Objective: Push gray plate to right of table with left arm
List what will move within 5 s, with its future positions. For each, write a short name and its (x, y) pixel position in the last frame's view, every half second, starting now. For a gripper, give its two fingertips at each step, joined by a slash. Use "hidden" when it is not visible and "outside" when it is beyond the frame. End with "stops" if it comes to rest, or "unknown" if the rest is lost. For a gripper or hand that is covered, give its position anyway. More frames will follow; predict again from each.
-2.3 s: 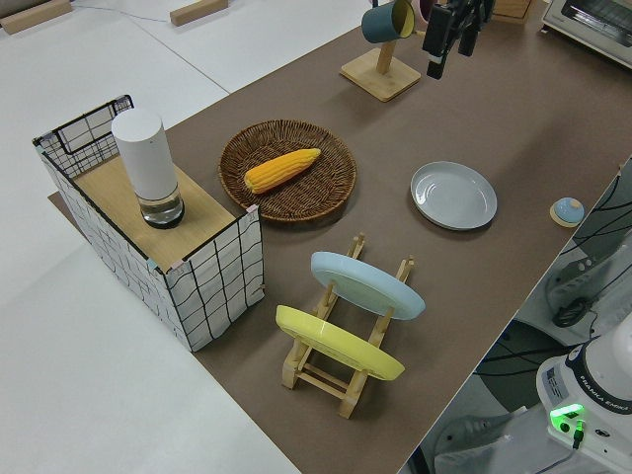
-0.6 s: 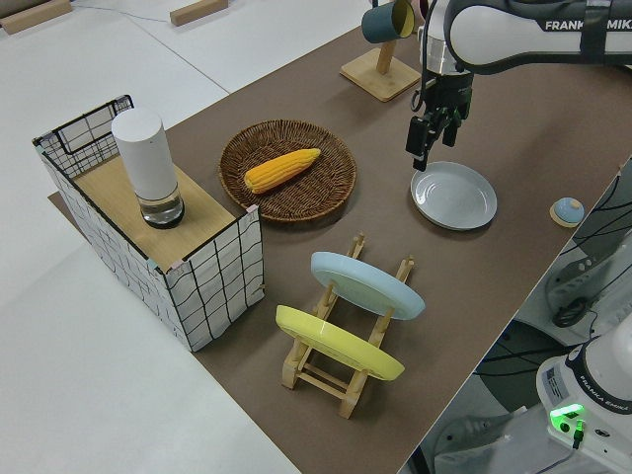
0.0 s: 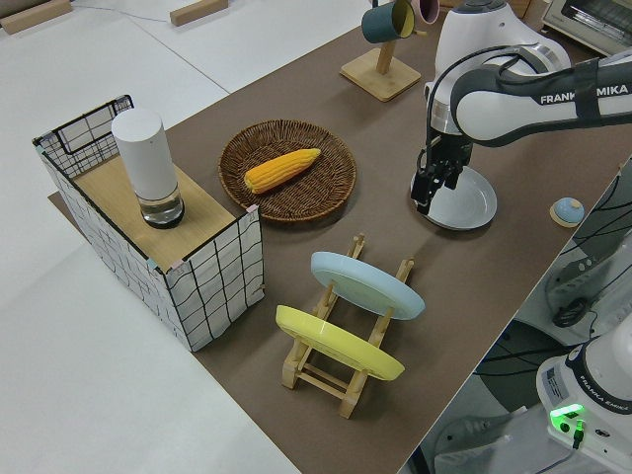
gray plate: (453, 196) (453, 196) (453, 196) (453, 196) (454, 194) (457, 187) (460, 180) (467, 170) (479, 159) (492, 149) (504, 142)
black robot gripper: (423, 212)/(449, 187) (423, 222)/(450, 196) (424, 231)/(451, 205) (428, 234)/(448, 215) (436, 226)/(441, 220) (443, 218)/(448, 212) (450, 210)/(455, 205) (459, 200)/(464, 195) (472, 189)/(477, 185) (487, 179)/(492, 174) (499, 171)/(504, 166)

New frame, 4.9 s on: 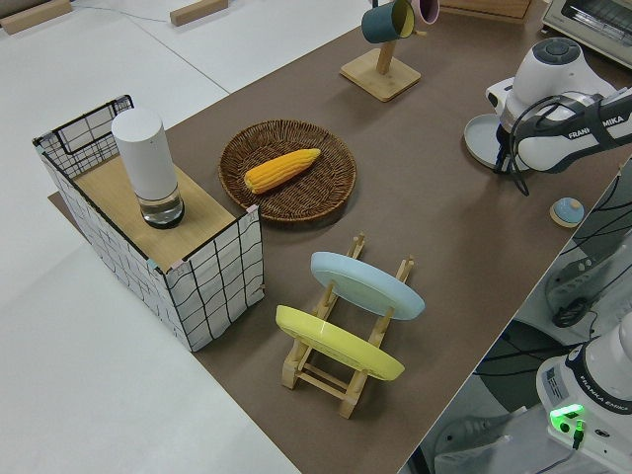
gray plate: (504, 142) (506, 140) (507, 140) (507, 140) (508, 136) (509, 135) (510, 135) (512, 134) (513, 133) (516, 131) (518, 130)
black robot gripper: (499, 172)/(504, 167) (501, 169)/(506, 164) (502, 169)/(507, 164) (502, 169)/(507, 164) (504, 166)/(509, 161) (505, 165)/(510, 160) (506, 164)/(511, 159) (508, 163)/(513, 158) (510, 161)/(515, 156) stops

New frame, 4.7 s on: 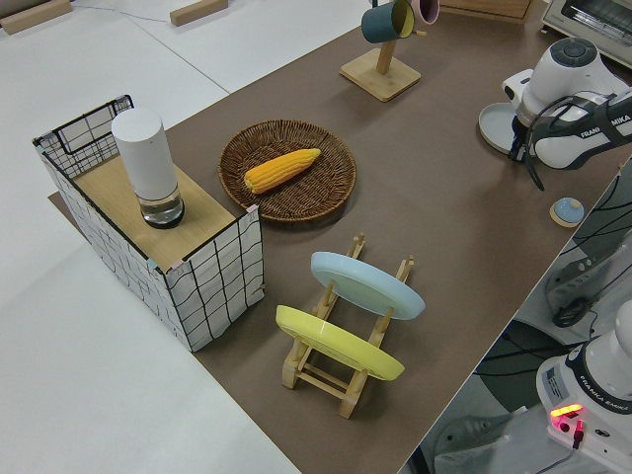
gray plate: (517, 130) (518, 130) (519, 129) (520, 128) (522, 126) (524, 124) (530, 120) (535, 117) (536, 116) stops
black robot gripper: (513, 159)/(518, 154) (514, 158)/(519, 153) (515, 158)/(520, 153) (516, 157)/(520, 152) (517, 154)/(522, 149) (520, 151)/(524, 146) (525, 147)/(530, 142) (529, 145)/(535, 139) (529, 148)/(540, 137) (529, 152)/(545, 136) (521, 151)/(541, 131)

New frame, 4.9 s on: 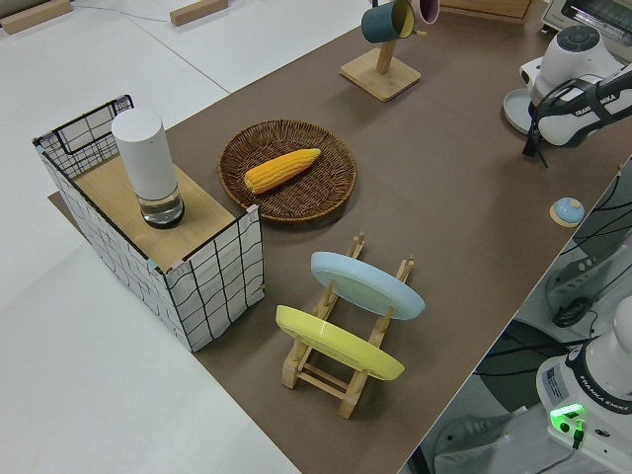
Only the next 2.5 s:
black robot gripper: (528, 154)/(548, 134) (501, 144)/(523, 122) (475, 134)/(497, 110) (448, 122)/(472, 96) (424, 99)/(449, 74) (405, 80)/(431, 56)

